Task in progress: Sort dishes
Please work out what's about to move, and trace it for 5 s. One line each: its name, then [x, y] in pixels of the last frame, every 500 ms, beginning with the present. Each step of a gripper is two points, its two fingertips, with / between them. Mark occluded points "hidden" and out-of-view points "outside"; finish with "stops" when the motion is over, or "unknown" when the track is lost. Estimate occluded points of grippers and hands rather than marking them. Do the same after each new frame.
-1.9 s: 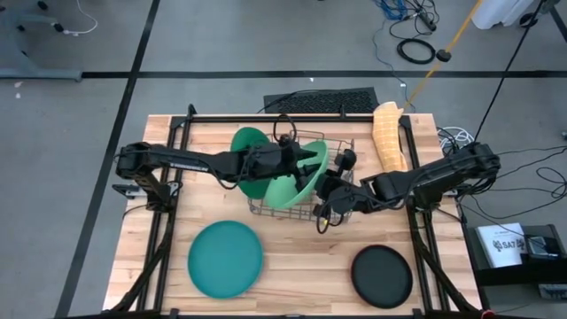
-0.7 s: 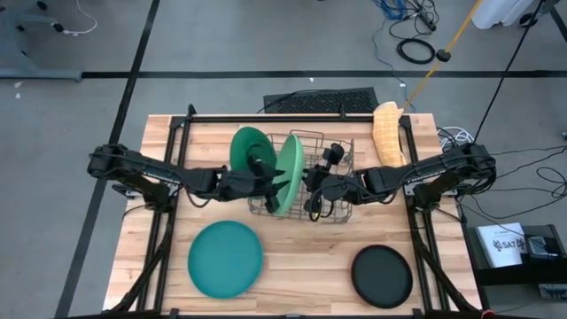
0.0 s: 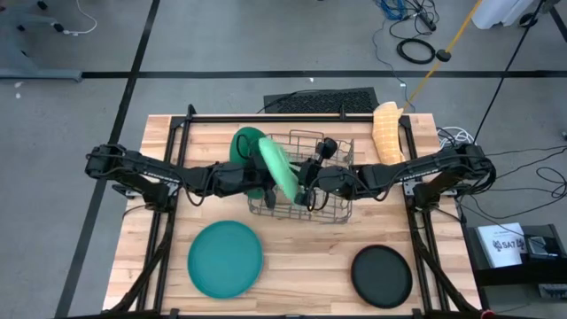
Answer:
light green plate: [279, 170] [283, 171] [276, 167] [274, 169] [272, 170] [271, 170] [269, 170] [263, 170] [257, 169] stops
robot's left gripper: [290, 171]/[290, 172] [290, 166]/[291, 167] [281, 162]/[281, 164] [276, 154]/[277, 155] [272, 156]/[273, 157] [259, 146]/[260, 148] [248, 145]/[249, 147] [254, 166]/[254, 168] [255, 167]/[255, 169] [259, 155]/[260, 157] [256, 172]/[257, 176]
robot's right gripper: [289, 168]/[290, 165] [288, 168]/[289, 165] [282, 171]/[284, 168] [280, 174]/[282, 171] [282, 165]/[283, 162] [282, 164]/[283, 161] [275, 165]/[276, 162] [273, 162]/[274, 159] [272, 180]/[272, 177] [272, 190]/[272, 187] [273, 191]/[274, 183]

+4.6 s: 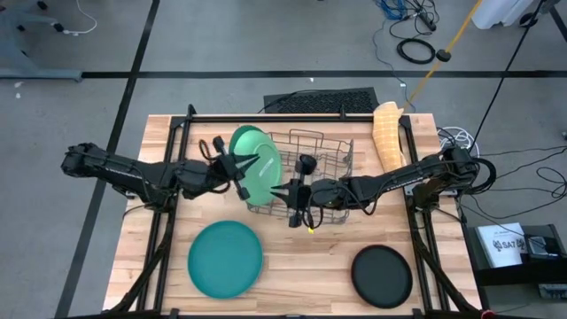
teal plate: [225, 259] [225, 259] [225, 259] [225, 259] [225, 259] [220, 252] [221, 241] [246, 211] [281, 180] [304, 162] [300, 157]
robot's left gripper: [259, 154]/[260, 156] [251, 183]/[252, 187] [233, 245]/[233, 249] [229, 287]/[227, 296] [228, 290]/[227, 304] [227, 281]/[228, 291] [225, 275]/[225, 276] [237, 266]/[237, 266] [281, 226]/[281, 226] [304, 198]/[304, 198] [298, 177]/[298, 177]
robot's right gripper: [272, 190]/[273, 186] [274, 191]/[275, 184] [274, 190]/[275, 182] [274, 190]/[275, 182] [274, 190]/[276, 183] [274, 190]/[276, 183] [274, 191]/[275, 184] [290, 186]/[292, 178] [315, 182]/[318, 174] [322, 182]/[325, 175] [323, 175]/[327, 168]

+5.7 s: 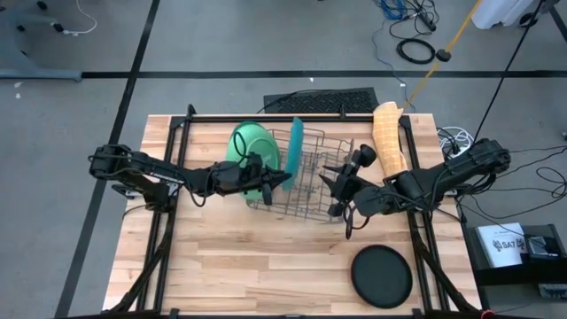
teal plate: [293, 154] [289, 153] [290, 156] [291, 159] [288, 161] [279, 163] stops
robot's left gripper: [291, 174]/[291, 174] [290, 170]/[291, 174] [293, 168]/[295, 174] [290, 165]/[292, 171] [288, 168]/[290, 175] [279, 161]/[284, 173] [277, 157]/[282, 168] [280, 166]/[282, 173] [278, 161]/[281, 170] [280, 164]/[283, 177] [282, 171]/[283, 180]
robot's right gripper: [320, 174]/[324, 167] [318, 175]/[321, 168] [317, 175]/[320, 168] [307, 161]/[311, 155] [296, 163]/[299, 157] [296, 165]/[298, 158] [294, 165]/[297, 159] stops

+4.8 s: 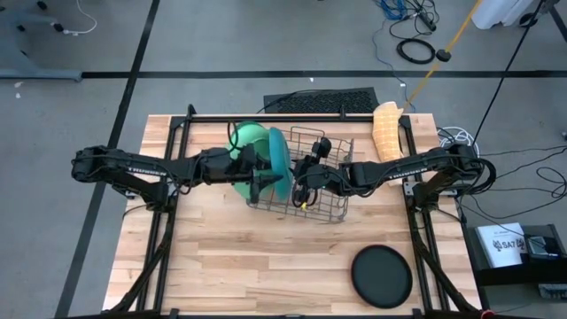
teal plate: [280, 163] [282, 163] [284, 162] [286, 160] [290, 157] [293, 153] [291, 153] [289, 153] stops
robot's left gripper: [281, 166]/[283, 176] [286, 179]/[285, 186] [287, 183]/[286, 188] [286, 185]/[286, 185] [285, 185]/[285, 185] [288, 177]/[288, 177] [290, 173]/[290, 175] [290, 167]/[291, 175] [289, 160]/[291, 170] [290, 157]/[293, 167] [288, 151]/[292, 162]

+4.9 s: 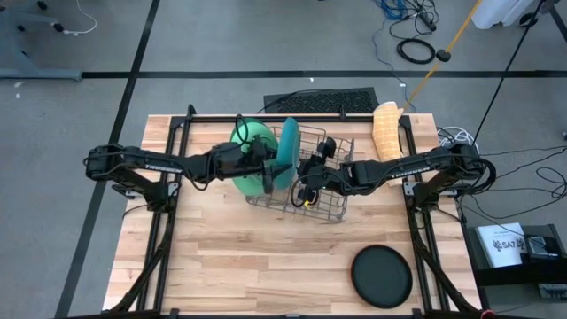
teal plate: [286, 153] [285, 154] [284, 155] [283, 156] [279, 156] [276, 156] stops
robot's left gripper: [289, 154]/[292, 165] [284, 145]/[289, 156] [283, 152]/[288, 166] [282, 147]/[290, 167] [275, 144]/[286, 163] [272, 141]/[284, 160] [265, 151]/[278, 171] [265, 198]/[267, 203] [256, 226]/[256, 226] [252, 235]/[252, 235] [258, 229]/[258, 229]
robot's right gripper: [298, 167]/[300, 161] [298, 167]/[300, 161] [298, 167]/[300, 160] [298, 167]/[301, 160] [298, 167]/[301, 160] [298, 167]/[301, 160] [298, 170]/[301, 163] [291, 184]/[293, 177] [306, 214]/[307, 207] [347, 249]/[349, 246] [360, 291]/[364, 284]

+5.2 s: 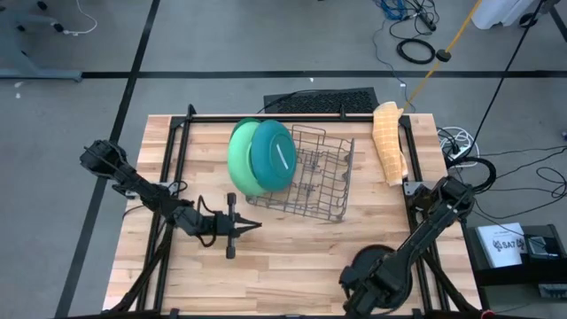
black plate: [382, 276] [381, 276] [376, 273] [369, 268] [361, 262] [356, 259] [356, 259] [356, 259] [357, 258] [360, 255] [362, 253]
robot's right gripper: [361, 304]/[365, 294] [365, 311]/[369, 302] [362, 302]/[364, 300] [341, 286]/[343, 281] [361, 286]/[364, 278] [367, 286]/[369, 277] [373, 263]/[377, 256] [361, 231]/[366, 225] [370, 242]/[375, 237] [372, 240]/[377, 234] [370, 232]/[375, 227]

